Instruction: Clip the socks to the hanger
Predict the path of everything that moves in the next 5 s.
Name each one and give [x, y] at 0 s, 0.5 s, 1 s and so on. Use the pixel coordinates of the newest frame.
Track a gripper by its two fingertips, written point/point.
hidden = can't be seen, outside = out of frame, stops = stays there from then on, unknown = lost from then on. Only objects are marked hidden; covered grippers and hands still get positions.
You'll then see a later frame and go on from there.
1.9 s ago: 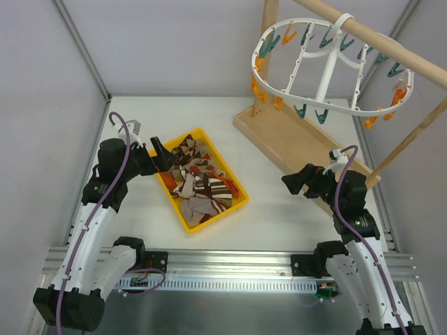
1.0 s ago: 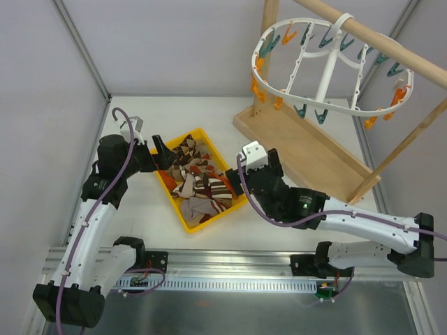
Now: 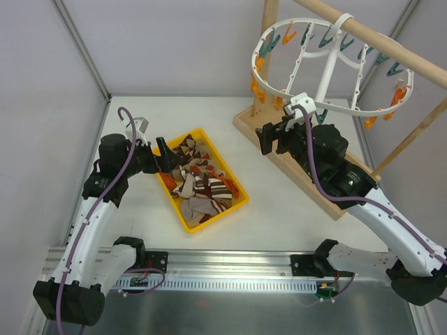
robot's left gripper: [161, 156]/[181, 157] [165, 157]/[184, 159] [166, 157]/[185, 159] [177, 153]/[195, 158] [223, 114]/[237, 125] [250, 83]/[262, 90] [260, 80]/[272, 84] [261, 77]/[268, 79] [255, 75]/[269, 77] [254, 77]/[268, 80] [252, 76]/[266, 79]
robot's right gripper: [257, 129]/[282, 117] [258, 117]/[281, 107] [265, 108]/[283, 101] [272, 103]/[278, 101] [276, 110]/[282, 108] [282, 124]/[297, 117] [282, 131]/[298, 124] [281, 134]/[295, 128] [279, 136]/[293, 129] stops

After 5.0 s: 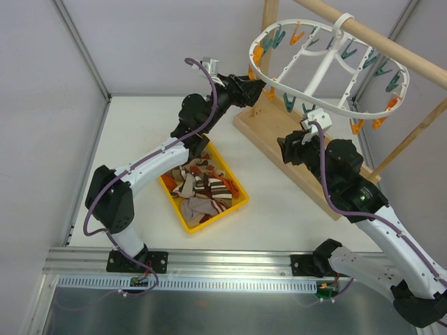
white round clip hanger: [329, 67] [329, 68] [331, 68] [336, 69] [336, 68] [335, 67] [335, 67] [335, 67] [335, 67] stops
brown striped sock: [208, 187] [208, 187] [208, 187] [208, 187] [208, 187] [208, 187] [208, 187] [207, 187] [207, 187] [213, 187] [220, 188]
robot's left gripper: [252, 76]/[266, 79] [257, 72]/[260, 73] [258, 73]/[260, 73] [259, 79]/[261, 80] stops
robot's right gripper: [279, 138]/[293, 132] [279, 139]/[294, 133] [253, 160]/[270, 147] [214, 182]/[227, 168] [205, 194]/[218, 180] [216, 199]/[225, 189] [222, 199]/[224, 197] [216, 187]/[216, 187] [215, 187]/[215, 187] [237, 169]/[238, 169] [230, 180]/[244, 175]

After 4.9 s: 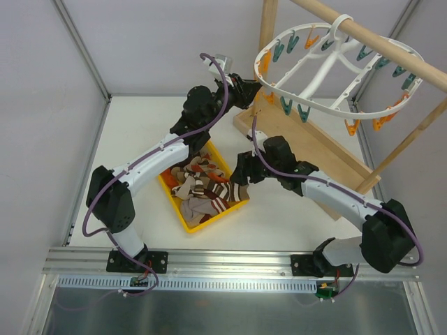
brown striped sock: [220, 188] [217, 188] [218, 188] [221, 185] [225, 175] [231, 164] [235, 153] [234, 154] [234, 152] [236, 146] [237, 143]
robot's right gripper: [230, 179]/[243, 174] [235, 196]/[250, 194] [239, 197]/[253, 197] [245, 190]/[245, 190] [253, 171]/[253, 171] [260, 143]/[260, 143] [257, 129]/[257, 129] [251, 124]/[251, 124] [253, 118]/[253, 118] [253, 115]/[253, 115] [254, 110]/[254, 110]

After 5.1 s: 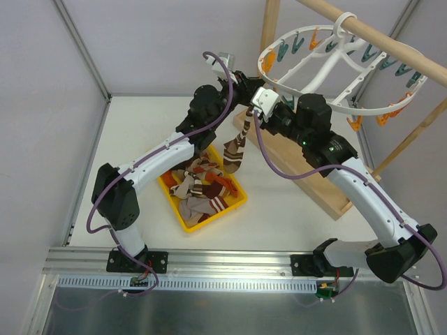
brown striped sock: [237, 143] [246, 135] [248, 135] [250, 135] [249, 133] [249, 133] [252, 130] [254, 127] [255, 122] [256, 116] [256, 110]
robot's left gripper: [261, 78]/[264, 79] [260, 77]/[262, 78] [259, 76]/[262, 77] [260, 77]/[263, 77] [258, 75]/[261, 76] [258, 76]/[261, 76] [259, 77]/[263, 78] [260, 79]/[263, 79] [252, 79]/[267, 80] [238, 79]/[261, 82] [219, 87]/[242, 90]
robot's right gripper: [254, 109]/[254, 109] [257, 106]/[257, 106] [259, 106]/[259, 106] [259, 108]/[259, 108] [260, 106]/[260, 106] [260, 104]/[260, 104] [262, 101]/[262, 101] [263, 99]/[263, 99] [266, 98]/[266, 98] [261, 103]/[274, 89] [262, 143]/[281, 124]

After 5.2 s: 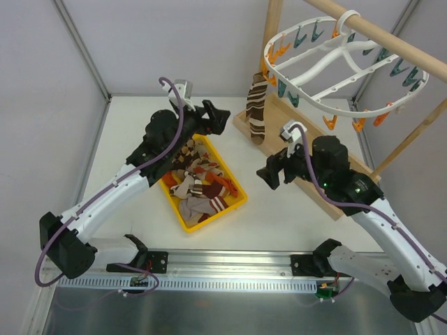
brown striped sock: [189, 184] [189, 184] [189, 184] [189, 184] [188, 182] [184, 171] [185, 162] [196, 184] [203, 202] stops
robot's left gripper: [207, 108]/[229, 111] [189, 155]/[209, 155] [190, 171]/[206, 171] [192, 182]/[208, 184] [196, 184]/[197, 184] [196, 148]/[196, 148] [191, 145]/[191, 145] [202, 185]/[204, 185] [194, 176]/[213, 179] [215, 160]/[233, 167] [242, 94]/[255, 101]
robot's right gripper: [258, 172]/[275, 156] [237, 196]/[254, 182] [229, 187]/[245, 178] [256, 183]/[274, 178] [263, 186]/[281, 181] [261, 184]/[278, 179] [258, 183]/[274, 178] [258, 183]/[277, 179] [264, 183]/[284, 181] [277, 182]/[297, 178] [269, 185]/[289, 178]

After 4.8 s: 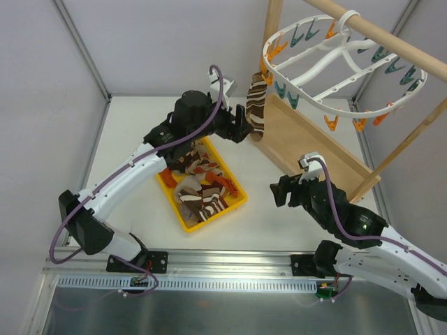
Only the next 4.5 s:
white round clip hanger: [344, 64] [344, 64] [345, 64] [345, 64] [345, 64] [340, 64] [336, 63] [339, 66] [333, 64] [332, 65]
robot's left gripper: [237, 117]/[253, 127] [253, 83]/[264, 88] [262, 68]/[271, 72] [265, 74]/[274, 77] [269, 78]/[271, 79] [267, 76]/[269, 77] [269, 79]/[271, 79] [271, 80]/[274, 80] [268, 77]/[270, 77] [267, 78]/[270, 77]
robot's right gripper: [271, 185]/[291, 178] [268, 180]/[287, 172] [266, 169]/[285, 160] [269, 161]/[289, 153] [267, 150]/[287, 141] [259, 122]/[282, 109] [264, 113]/[281, 101] [263, 112]/[277, 101] [261, 105]/[275, 95] [259, 101]/[273, 89]

